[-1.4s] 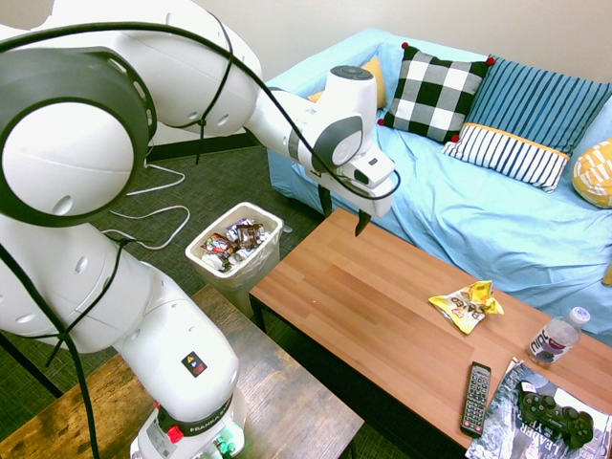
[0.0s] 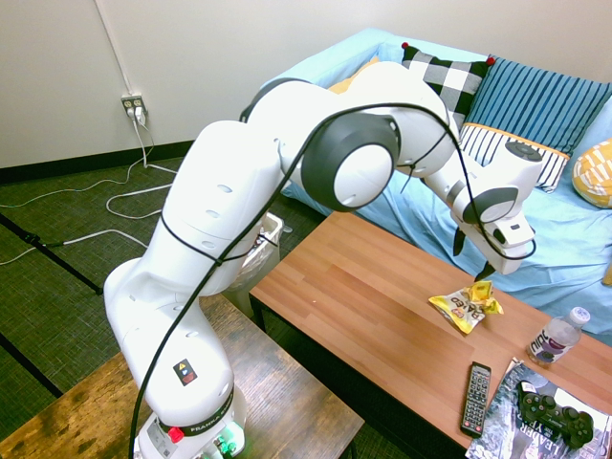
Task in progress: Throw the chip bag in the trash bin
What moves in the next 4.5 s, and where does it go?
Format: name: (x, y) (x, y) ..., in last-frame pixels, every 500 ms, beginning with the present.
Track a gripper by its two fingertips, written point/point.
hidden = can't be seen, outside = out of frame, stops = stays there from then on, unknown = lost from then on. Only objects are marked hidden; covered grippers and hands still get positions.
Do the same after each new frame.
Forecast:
yellow chip bag: (467, 306) (467, 306) (468, 312) (465, 309) (465, 298) (455, 261) (382, 206) (284, 203) (255, 220) (246, 225)
gripper: (477, 278)/(459, 254) (471, 297)/(455, 274) (475, 306)/(459, 284) (474, 306)/(462, 287) (471, 301)/(465, 292) (468, 256)/(467, 254) (377, 190)/(377, 190) (287, 187)/(287, 187) (248, 216)/(248, 216) (247, 210)/(247, 210)

